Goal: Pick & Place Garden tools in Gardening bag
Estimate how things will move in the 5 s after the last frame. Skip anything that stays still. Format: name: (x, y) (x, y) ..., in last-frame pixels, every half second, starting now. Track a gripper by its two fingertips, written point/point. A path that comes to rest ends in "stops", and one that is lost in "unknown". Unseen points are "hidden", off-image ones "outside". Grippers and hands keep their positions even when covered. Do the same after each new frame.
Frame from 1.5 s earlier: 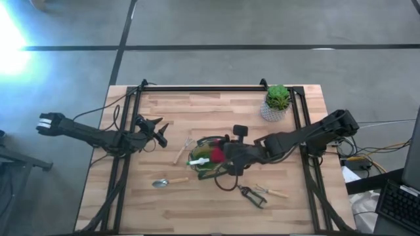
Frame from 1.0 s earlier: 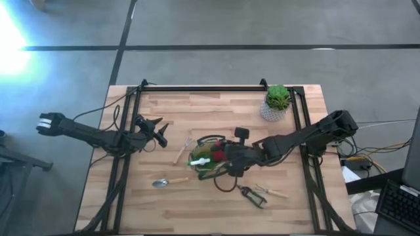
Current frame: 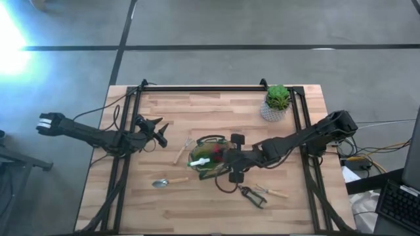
robot's right gripper: (223, 158)/(223, 158) (223, 158)/(223, 158) (223, 157)/(223, 156) (223, 159)/(223, 154) (228, 156)/(228, 151) (239, 150)/(240, 146) (256, 145)/(256, 144) (259, 163)/(260, 161) (253, 176)/(253, 174) (252, 188)/(252, 186) (248, 193)/(248, 192)

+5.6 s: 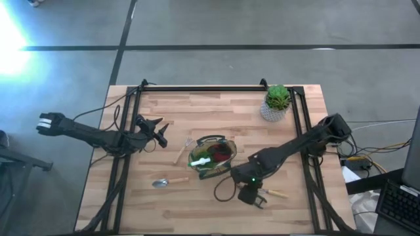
wooden-handled hand rake: (272, 192) (272, 192) (272, 192) (272, 192) (272, 192) (272, 192) hidden (253, 159) (248, 152) (248, 157) (246, 160)
robot's right gripper: (250, 197)/(251, 195) (265, 195)/(266, 193) (271, 194)/(271, 191) (270, 195)/(271, 190) (270, 192)/(271, 190) (271, 194)/(272, 193) (262, 180)/(263, 179) (248, 158)/(249, 157) (246, 150)/(246, 149) (244, 164)/(244, 162) (246, 164)/(246, 162)

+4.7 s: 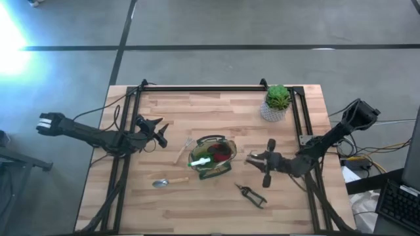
wooden-handled hand rake: (249, 159) (244, 161) (238, 162) (234, 162) (231, 161) (228, 160) stops
robot's right gripper: (247, 160)/(247, 158) (241, 166)/(241, 164) (231, 167)/(231, 165) (228, 163)/(228, 161) (225, 161)/(225, 159) (224, 161)/(225, 159) (225, 159)/(225, 157) (225, 158)/(226, 156) stops

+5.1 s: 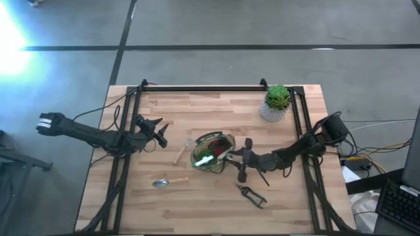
robot's right gripper: (225, 159)/(226, 153) (232, 159)/(233, 155) (240, 162)/(241, 157) (248, 177)/(248, 173) (252, 188)/(251, 185) (262, 200)/(263, 197) (261, 222)/(262, 219) (261, 210)/(263, 207) (260, 210)/(262, 206) (260, 212)/(262, 208) (265, 214)/(267, 210)

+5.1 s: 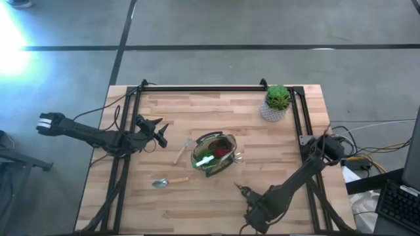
dark green pruning shears: (253, 196) (253, 196) (253, 196) (252, 196) (253, 197) (254, 199) (259, 179) (255, 177) (233, 165) (221, 154) (217, 143)
robot's right gripper: (267, 215)/(268, 211) (256, 204)/(258, 201) (259, 197)/(261, 193) (259, 199)/(261, 195) (259, 199)/(260, 198) (262, 200)/(262, 200) (268, 185)/(268, 185) (266, 184)/(266, 183) (245, 173)/(245, 172) (215, 132)/(215, 132) (219, 118)/(219, 118)

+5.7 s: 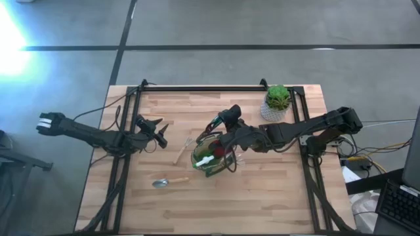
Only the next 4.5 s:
robot's left gripper: (162, 119)/(168, 124) (163, 120)/(168, 125) (177, 129)/(179, 132) (183, 126)/(183, 127) (201, 129)/(201, 127) (213, 127)/(213, 124) (214, 127)/(213, 124) (211, 129)/(210, 126) (212, 133)/(211, 130) (215, 136)/(215, 133)
robot's right gripper: (220, 114)/(220, 114) (218, 115)/(218, 115) (218, 115)/(218, 115) (218, 115)/(218, 115) (216, 118)/(216, 118) (216, 121)/(216, 121) (216, 122)/(216, 122) (216, 123)/(216, 123) stops

